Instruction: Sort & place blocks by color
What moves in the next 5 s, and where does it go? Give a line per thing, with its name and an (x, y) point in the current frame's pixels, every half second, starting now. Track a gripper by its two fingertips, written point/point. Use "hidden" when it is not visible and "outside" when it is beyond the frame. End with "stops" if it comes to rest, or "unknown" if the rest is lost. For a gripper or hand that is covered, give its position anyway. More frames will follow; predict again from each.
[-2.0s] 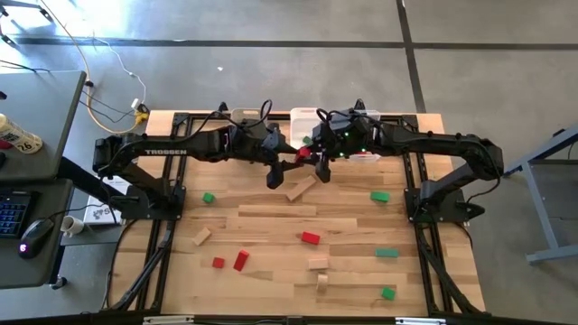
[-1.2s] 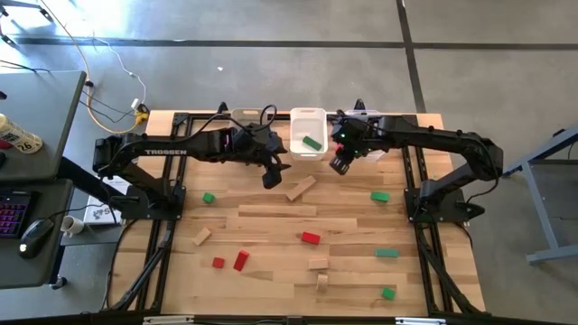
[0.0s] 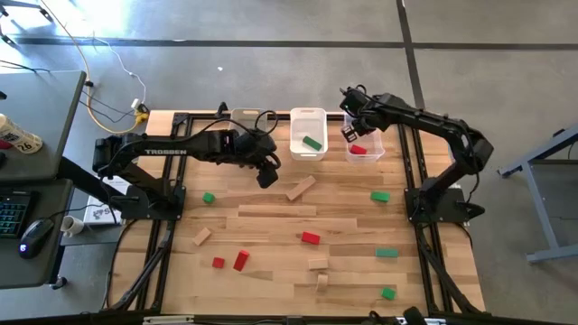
green cube: (209, 198) (209, 198) (209, 198) (209, 198) (209, 198) (209, 198) (209, 198) (209, 198) hidden hidden (261, 154)
robot's left gripper: (271, 155)/(277, 166) (260, 159)/(267, 169) (243, 169)/(251, 179) (231, 180)/(238, 190) (215, 178)/(222, 189) (201, 182)/(211, 190) (202, 190)/(213, 196) (204, 194)/(214, 199) (211, 197)/(215, 200) (245, 184)/(248, 187) (260, 155)/(263, 158)
robot's right gripper: (361, 127)/(366, 124) (361, 133)/(365, 130) (358, 139)/(362, 136) (356, 142)/(365, 136) (357, 137)/(366, 132) (358, 132)/(367, 127) (358, 132)/(367, 128) (358, 132)/(367, 128) (353, 136)/(362, 132) (347, 145)/(356, 141) (340, 157)/(349, 153)

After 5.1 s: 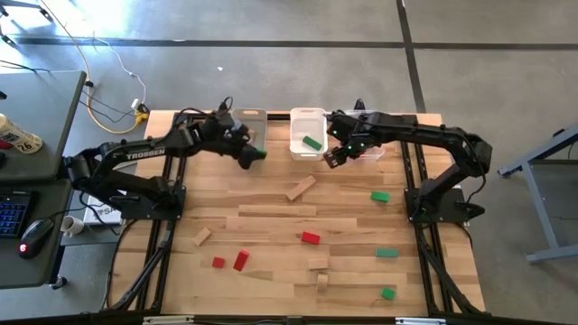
green cube: (261, 154) (265, 150) (268, 145) (270, 143) (271, 141) (275, 139) (280, 138) (283, 137) (285, 135) (294, 129) (302, 131)
robot's left gripper: (262, 153)/(264, 155) (269, 147)/(270, 148) (271, 147)/(271, 147) (272, 145)/(272, 144) (274, 142)/(273, 140) (277, 141)/(276, 139) (285, 141)/(284, 139) (286, 140)/(285, 138) (286, 138)/(285, 139) (283, 134)/(283, 136) (279, 139)/(281, 144)
robot's right gripper: (335, 160)/(345, 155) (298, 159)/(303, 152) (283, 153)/(285, 142) (278, 144)/(280, 131) (277, 148)/(278, 135) (276, 147)/(277, 133) (276, 145)/(277, 133) (277, 144)/(278, 136) (280, 140)/(282, 133) (293, 128)/(296, 122) (304, 128)/(309, 124)

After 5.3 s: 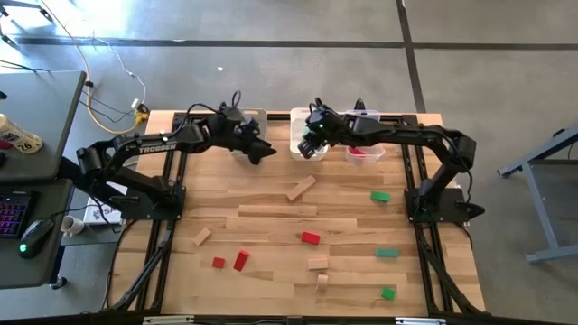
green cube: (307, 132) (308, 137) (308, 140) hidden hidden hidden (315, 149) stops
robot's left gripper: (271, 147)/(276, 152) (262, 160)/(268, 168) (254, 171)/(260, 179) (245, 172)/(251, 182) (241, 174)/(245, 185) (232, 198)/(233, 211) (222, 224)/(220, 238) (216, 241)/(213, 256) (218, 251)/(216, 265) (221, 255)/(219, 270) (221, 255)/(218, 269)
robot's right gripper: (304, 137)/(308, 133) (308, 147)/(312, 143) (309, 147)/(314, 143) (306, 148)/(315, 141) (301, 156)/(309, 149) (297, 167)/(306, 160) (295, 181)/(303, 173) (298, 185)/(306, 176) stops

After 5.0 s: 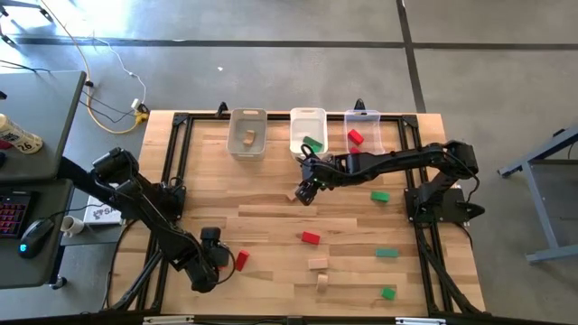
red cube: (218, 263) hidden (228, 257) (254, 231) (264, 210) (273, 188) (279, 172) (281, 164) (282, 157) (286, 148) (303, 138)
robot's left gripper: (221, 255)/(218, 269) (220, 259)/(219, 266) (231, 253)/(232, 260) (255, 228)/(256, 234) (264, 208)/(266, 213) (274, 186)/(275, 190) (281, 169)/(281, 170) (282, 164)/(281, 164) (283, 159)/(282, 159) (284, 154)/(283, 157) (284, 149)/(282, 156)
robot's right gripper: (300, 186)/(308, 177) (300, 186)/(308, 177) (297, 199)/(303, 188) (285, 216)/(287, 203) (277, 211)/(277, 196) (274, 192)/(277, 177) (277, 180)/(281, 164) (276, 168)/(281, 153) (277, 158)/(280, 151) (281, 150)/(285, 144) (298, 140)/(303, 135)

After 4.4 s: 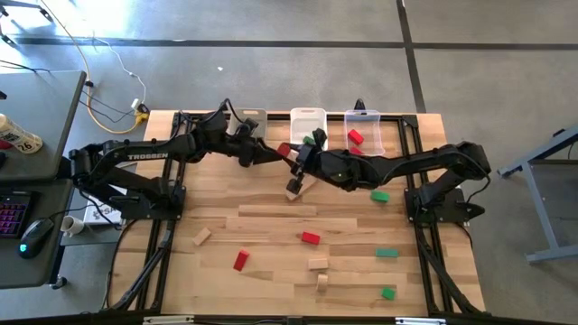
red cube: (284, 150) (298, 139) (324, 135) (343, 138) (359, 140) (363, 141) (364, 143) (366, 145) hidden hidden hidden
robot's left gripper: (283, 156)/(282, 158) (283, 150)/(282, 156) (282, 154)/(281, 161) (282, 150)/(281, 160) (272, 134)/(276, 146) (270, 132)/(274, 144) (270, 132)/(274, 144) (270, 132)/(274, 144) (264, 137)/(268, 149) (259, 137)/(264, 148) (258, 139)/(263, 150)
robot's right gripper: (280, 152)/(283, 145) (293, 141)/(299, 135) (315, 141)/(321, 138) (343, 138)/(349, 136) (361, 131)/(368, 130) (360, 139)/(365, 138) (360, 144)/(366, 142) (363, 149)/(374, 145) (360, 159)/(372, 154) (365, 180)/(373, 170) (368, 188)/(375, 178)

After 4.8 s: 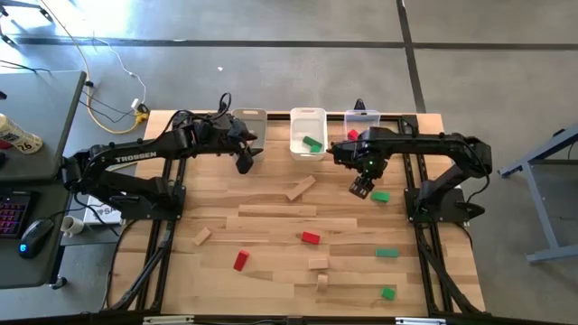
robot's right gripper: (368, 187)/(374, 177) (369, 189)/(376, 178) (379, 197)/(385, 187) (385, 204)/(389, 193) (384, 206)/(390, 196) (382, 204)/(386, 199) (381, 212)/(389, 200) (376, 214)/(386, 204) (373, 212)/(385, 204) (373, 209)/(385, 201) (373, 205)/(384, 199)

